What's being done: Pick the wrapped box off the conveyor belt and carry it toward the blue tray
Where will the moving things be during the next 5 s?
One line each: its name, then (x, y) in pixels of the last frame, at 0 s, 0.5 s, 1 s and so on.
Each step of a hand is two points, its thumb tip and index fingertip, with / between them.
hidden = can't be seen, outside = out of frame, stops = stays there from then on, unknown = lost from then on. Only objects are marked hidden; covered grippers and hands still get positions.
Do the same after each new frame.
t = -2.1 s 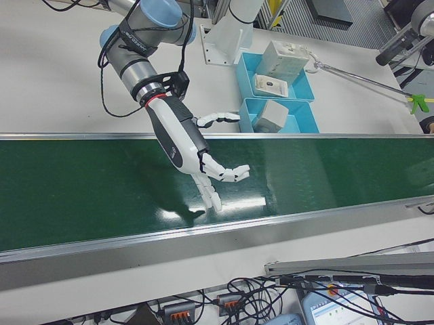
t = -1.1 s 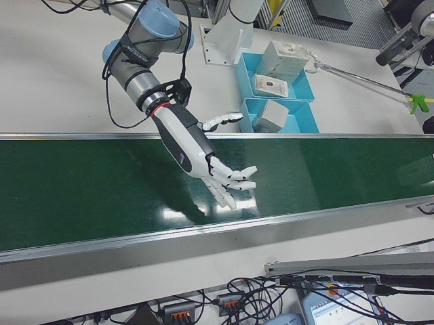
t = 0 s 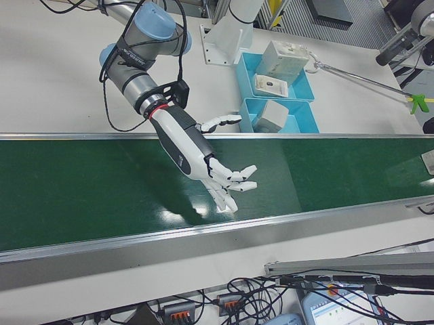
plastic-wrapped white box: (433, 160) (432, 160) (431, 159) (429, 158) (427, 158) (423, 157) (419, 157) (415, 157) (410, 157) (405, 157) (401, 158)
white five-fingered robot hand: (241, 118)/(256, 167) (242, 116)/(258, 165) (244, 114)/(261, 162) (245, 115)/(262, 161) (246, 116)/(263, 160) (247, 114)/(263, 159) (246, 113)/(263, 158) (245, 112)/(262, 159) (244, 112)/(259, 161) (241, 112)/(252, 165) (238, 113)/(245, 170)

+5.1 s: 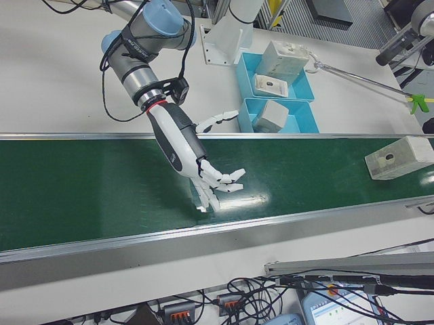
plastic-wrapped white box: (400, 158) (394, 158) (388, 158) (381, 158) (374, 159) (367, 159) (360, 159) (352, 159) (345, 160) (337, 160) (329, 161)
white five-fingered robot hand: (238, 113)/(244, 171) (241, 116)/(247, 169) (243, 119)/(249, 168) (244, 117)/(252, 166) (245, 117)/(253, 166) (244, 118)/(254, 166) (244, 120)/(254, 166) (243, 122)/(253, 168) (242, 124)/(251, 169) stops

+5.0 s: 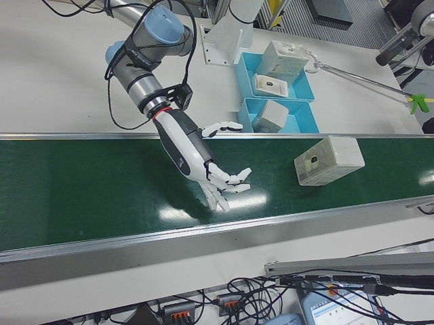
plastic-wrapped white box: (330, 160) (321, 161) (311, 161) (302, 162) (293, 162) (283, 162) (274, 162) (263, 162) (254, 162) (245, 161) (244, 152)

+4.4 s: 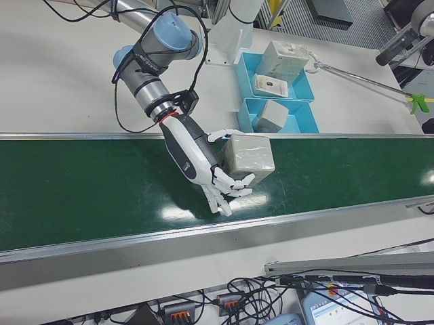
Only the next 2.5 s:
plastic-wrapped white box: (245, 162) (244, 153) (243, 143) (289, 104) (317, 83) (322, 83)
white five-fingered robot hand: (242, 133)/(254, 176) (240, 125)/(251, 166) (237, 117)/(248, 156) (279, 80)/(296, 118) (309, 61)/(329, 94) (319, 64)/(336, 88)

